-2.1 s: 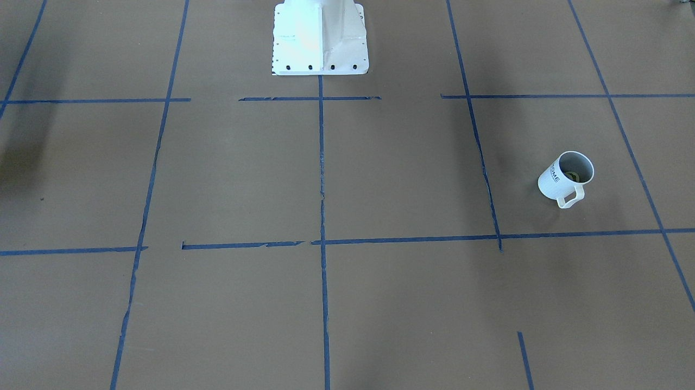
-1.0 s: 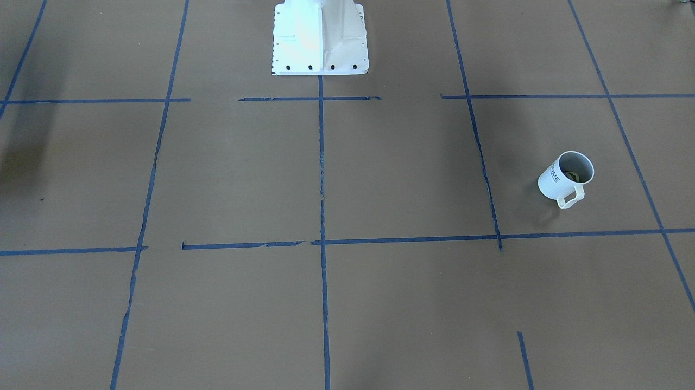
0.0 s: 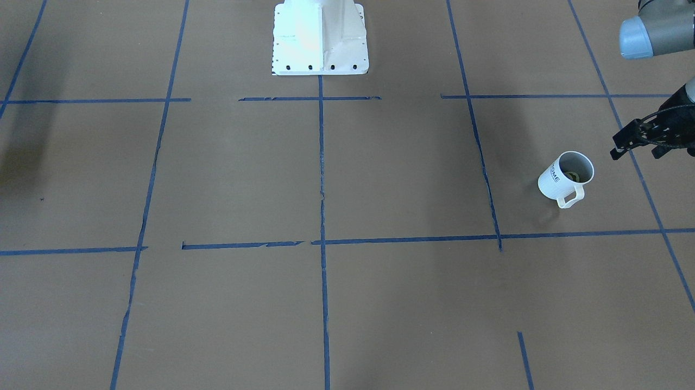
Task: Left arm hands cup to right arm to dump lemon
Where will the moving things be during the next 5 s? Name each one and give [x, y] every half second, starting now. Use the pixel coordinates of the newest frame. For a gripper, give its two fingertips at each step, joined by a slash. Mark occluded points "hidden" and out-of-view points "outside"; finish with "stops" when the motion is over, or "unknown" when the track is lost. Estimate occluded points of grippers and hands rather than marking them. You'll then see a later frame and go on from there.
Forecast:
white mug: [566, 179] [566, 179] [566, 179] [565, 179] [562, 178] [560, 177] [534, 180] [507, 183] [475, 191] [434, 206] [394, 221]
yellow-green lemon slice: [571, 177] [571, 177] [571, 177] [571, 176] [568, 175] [566, 173] [541, 177] [513, 181] [480, 189] [436, 205] [392, 221]
robot's left gripper: [652, 157]/[614, 157] [627, 168]/[591, 169] [614, 169]/[579, 171] [605, 170]/[571, 170] [590, 173]/[569, 174] [577, 173]/[576, 173] [565, 169]/[564, 169] [536, 175]/[534, 175] [497, 186]/[495, 186] [455, 208]/[452, 208] [412, 216]/[410, 216]
robot's right gripper: outside outside outside outside outside outside outside outside outside [113, 227]/[56, 244] [258, 208]/[210, 220]

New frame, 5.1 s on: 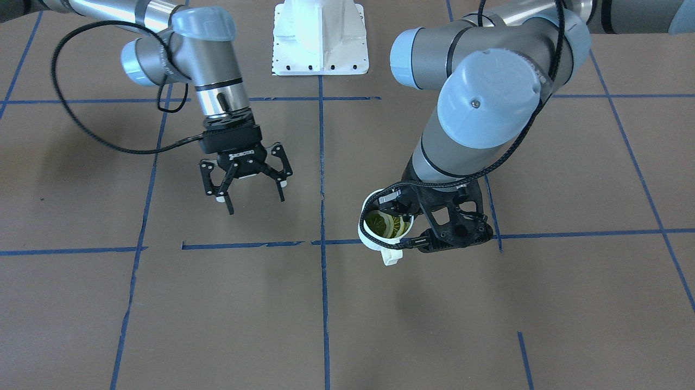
white mug: [386, 224] [380, 223] [369, 219] [355, 213] [346, 203] [337, 193] [333, 186] [333, 180] [333, 174] [331, 168] [331, 163]
yellow-green lemon slice: [383, 224] [378, 223] [367, 220] [354, 214] [345, 204] [336, 194] [332, 187] [332, 181] [331, 176] [329, 169] [330, 164]
robot's left gripper: [408, 217]/[405, 217] [403, 218]/[400, 219] [385, 211]/[383, 211] [375, 206]/[373, 207] [360, 194]/[358, 195] [356, 188]/[354, 189] [354, 181]/[352, 181] [356, 177]/[354, 178] [351, 171]/[349, 171] [348, 166]/[346, 166] [352, 156]/[350, 156]
robot's right gripper: [279, 202]/[233, 214] [339, 176]/[295, 186] [353, 168]/[309, 176] stops

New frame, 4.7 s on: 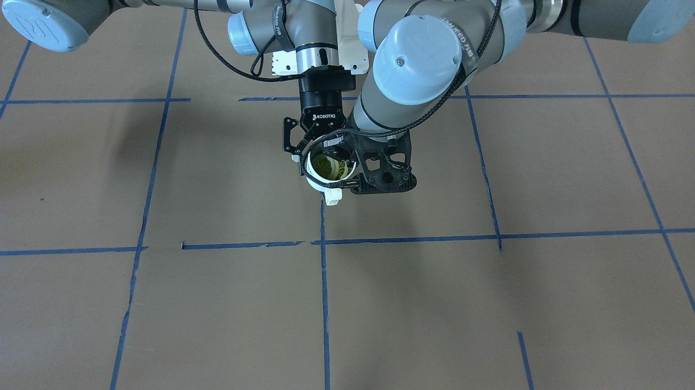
white mug: [330, 166] [331, 162] [331, 160] [327, 158] [303, 150] [279, 141] [253, 134] [172, 142] [91, 150] [9, 158] hidden
yellow-green lemon slice: [329, 167] [331, 163] [331, 161] [326, 159] [303, 151] [279, 144] [256, 136] hidden hidden hidden hidden
robot's left gripper: [350, 163]/[348, 163] [352, 155]/[350, 155] [352, 154]/[349, 154] [358, 148]/[340, 148] [392, 136]/[341, 139] [478, 156]/[429, 159] [609, 179]/[558, 175] [665, 176]/[614, 169] [672, 171]/[623, 167] stops
robot's right gripper: [349, 172]/[304, 176] [349, 172]/[304, 176] [349, 172]/[307, 176] [349, 171]/[309, 175] [346, 172]/[306, 176] [329, 159]/[288, 165] [278, 148]/[234, 154] [195, 143]/[149, 146] [109, 147]/[69, 155] [20, 160]/outside outside

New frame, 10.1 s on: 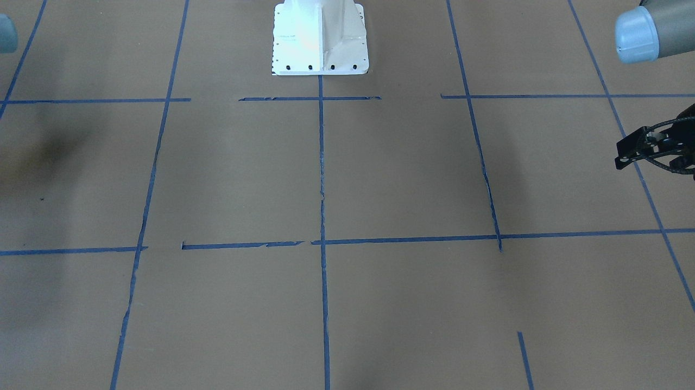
white mug: hidden hidden [128, 216] [227, 211] [293, 205] [338, 198] [359, 193] [366, 191] [372, 188] stops
robot's left gripper: [669, 169]/[619, 166] [668, 169]/[617, 165] [659, 171]/[608, 167] [616, 174]/[566, 172] [553, 174]/[504, 172] [498, 177]/[448, 175] [464, 179]/[413, 182] [438, 175]/[389, 179] [426, 172]/[378, 174] [418, 170]/[372, 173] [418, 173]/[374, 177]
robot's right gripper: outside [28, 215]/[1, 219] [178, 227]/[135, 232] [268, 219]/[225, 222] [314, 217]/[273, 221] [357, 211]/[316, 214] [378, 207]/[338, 208] [386, 203]/[346, 204] stops

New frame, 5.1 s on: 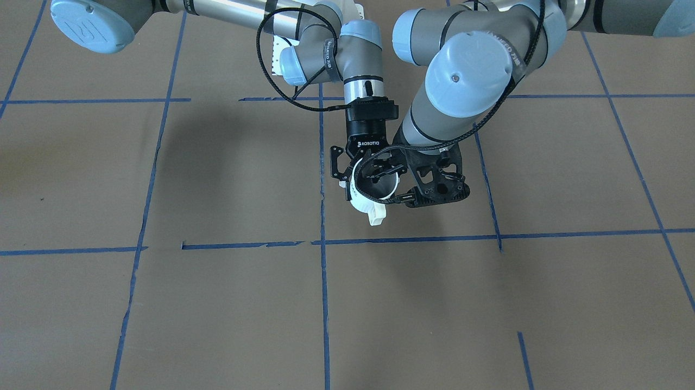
white mug: [374, 187] [373, 186] [373, 186] [372, 185] [372, 185] [372, 185] [371, 185] [371, 185] [378, 186] [388, 187] [398, 188]
robot's left gripper: [418, 173]/[374, 179] [414, 179]/[370, 185] [414, 179]/[371, 186] [412, 179]/[372, 185] [396, 182]/[384, 183] [397, 182]/[385, 184] [398, 181]/[386, 183] [394, 181]/[388, 182] [391, 180]/[388, 180] [387, 174]/[385, 174] [399, 173]/[396, 174]
robot's right gripper: [390, 199]/[350, 201] [390, 197]/[351, 200] [390, 197]/[351, 200] [390, 197]/[351, 200] [390, 197]/[351, 199] [389, 197]/[350, 200] [388, 197]/[350, 200] [388, 197]/[350, 200] [380, 199]/[339, 202] [374, 196]/[333, 198] [374, 193]/[334, 195]

